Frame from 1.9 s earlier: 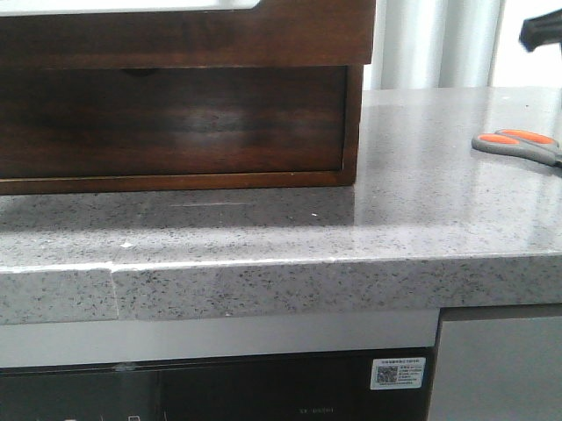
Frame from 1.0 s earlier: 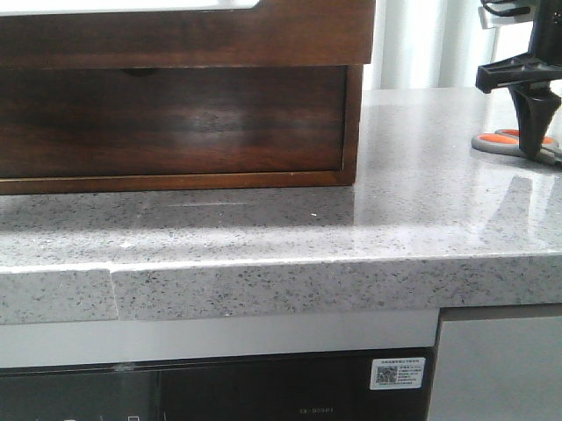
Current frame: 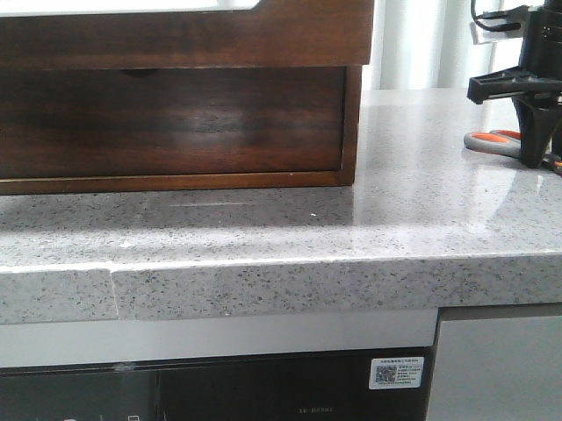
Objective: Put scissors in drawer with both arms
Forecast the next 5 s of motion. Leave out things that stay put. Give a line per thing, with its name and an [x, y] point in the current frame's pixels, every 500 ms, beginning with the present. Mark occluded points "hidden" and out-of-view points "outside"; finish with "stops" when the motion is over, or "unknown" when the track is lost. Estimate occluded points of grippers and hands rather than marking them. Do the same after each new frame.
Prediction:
gray and orange scissors: [523, 149] [531, 26] hidden hidden hidden hidden hidden hidden hidden hidden hidden

